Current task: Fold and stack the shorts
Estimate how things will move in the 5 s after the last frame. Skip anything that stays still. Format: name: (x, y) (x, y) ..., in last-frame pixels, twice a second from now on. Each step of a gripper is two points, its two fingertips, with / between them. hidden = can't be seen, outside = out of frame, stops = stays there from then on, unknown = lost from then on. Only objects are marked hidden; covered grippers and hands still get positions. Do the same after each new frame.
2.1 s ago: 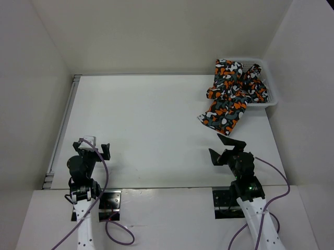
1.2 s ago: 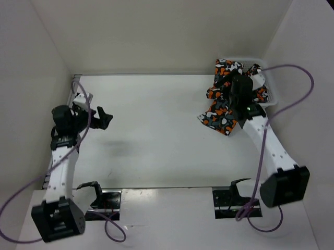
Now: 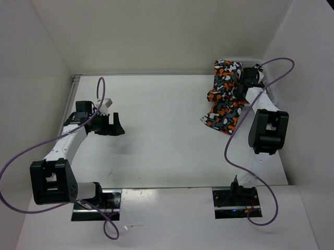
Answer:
orange camouflage shorts: (233, 95) (230, 76) (145, 100) (140, 103) (140, 104) (142, 103) (148, 101) (151, 101) stops
robot's left gripper: (111, 131)/(124, 132) (108, 119)/(121, 120) (92, 103)/(108, 104) (109, 118)/(124, 120) (108, 113)/(123, 115) (115, 117)/(118, 117) (114, 121)/(114, 121) (109, 122)/(118, 122) (105, 122)/(117, 123) (114, 129)/(124, 130) (114, 126)/(125, 127)
robot's right gripper: (238, 98)/(238, 98) (223, 57)/(223, 57) (147, 71)/(165, 69) (160, 107)/(177, 101) (150, 131)/(164, 124) (159, 125)/(159, 125) (186, 93)/(187, 93) (188, 87)/(200, 87) (171, 116)/(182, 117) (170, 118)/(180, 120) (171, 116)/(183, 119)

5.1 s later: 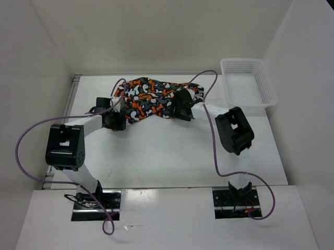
orange camouflage shorts: (152, 100) (150, 102) (148, 106) (150, 113) (152, 113) (152, 110) (152, 79) (140, 75) (147, 97) (158, 109) (161, 111)
robot's left gripper: (115, 126)/(126, 127) (122, 111)/(122, 111) (110, 89)/(113, 89) (107, 132)/(119, 134) (114, 141)/(126, 146) (119, 136)/(119, 136) (84, 46)/(84, 46) (36, 9)/(36, 9) (108, 48)/(108, 48) (112, 61)/(112, 61) (125, 127)/(125, 127)
robot's right gripper: (171, 115)/(182, 118) (182, 114)/(182, 114) (197, 99)/(197, 99) (195, 111)/(195, 111) (195, 114)/(195, 114) (195, 108)/(195, 108) (193, 56)/(193, 56) (212, 52)/(212, 52) (200, 72)/(200, 72) (200, 82)/(200, 82) (212, 96)/(212, 96)

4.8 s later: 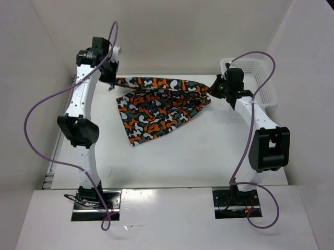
orange camouflage shorts: (159, 107) (164, 115) (158, 115) (144, 111) (141, 108) (146, 109) (149, 118) (149, 123) (142, 128) stops
robot's left gripper: (114, 85)/(114, 85) (128, 136)/(128, 136) (124, 107)/(124, 107) (103, 79)/(103, 79) (99, 45)/(99, 45) (112, 62)/(112, 62) (110, 115)/(110, 115) (108, 132)/(108, 132) (100, 147)/(101, 147) (94, 116)/(101, 118) (105, 115)/(112, 116)
robot's right gripper: (208, 91)/(208, 91) (212, 102)/(212, 102) (203, 86)/(203, 86) (175, 105)/(175, 105) (183, 67)/(183, 67) (200, 85)/(200, 85) (203, 109)/(203, 109) (202, 120)/(202, 120) (197, 135)/(205, 139) (186, 130)/(190, 132) (181, 137)/(181, 137)

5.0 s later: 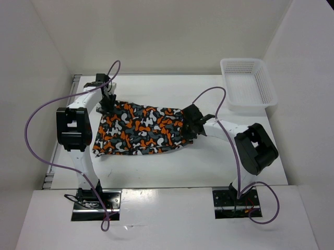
orange camouflage shorts: (141, 129) (154, 130) (154, 130) (154, 130) (154, 130) (154, 129) (153, 128) (152, 126) (153, 128) (158, 126) (161, 120)
robot's left gripper: (105, 114)/(112, 115) (112, 105)/(120, 105) (118, 121)/(124, 121) (115, 117)/(123, 117) (111, 116)/(121, 116) (115, 120)/(119, 120) (118, 118)/(118, 118) (110, 103)/(110, 103) (105, 112)/(114, 113) (109, 124)/(118, 124) (130, 113)/(134, 114)
robot's right gripper: (182, 138)/(182, 138) (201, 122)/(201, 122) (199, 118)/(204, 119) (193, 128)/(203, 133) (195, 125)/(205, 132) (198, 124)/(207, 132) (197, 125)/(201, 129) (198, 127)/(198, 127) (200, 126)/(200, 126) (202, 122)/(202, 122) (204, 101)/(204, 101)

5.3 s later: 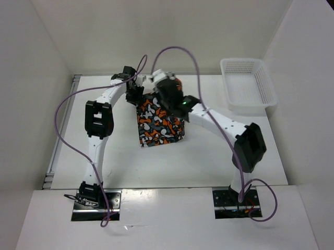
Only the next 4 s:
robot's left gripper: (137, 105)/(141, 106) (133, 104)/(140, 105) (109, 90)/(120, 90) (140, 112)/(148, 115) (134, 113)/(144, 116) (136, 109)/(146, 112) (129, 135)/(138, 139) (127, 132)/(137, 136) (130, 98)/(144, 103)
robot's right gripper: (162, 99)/(162, 99) (145, 125)/(147, 123) (136, 126)/(143, 119) (172, 132)/(172, 132) (171, 136)/(171, 136) (172, 90)/(172, 90) (170, 101)/(170, 101) (179, 103)/(179, 104) (189, 75)/(206, 78)

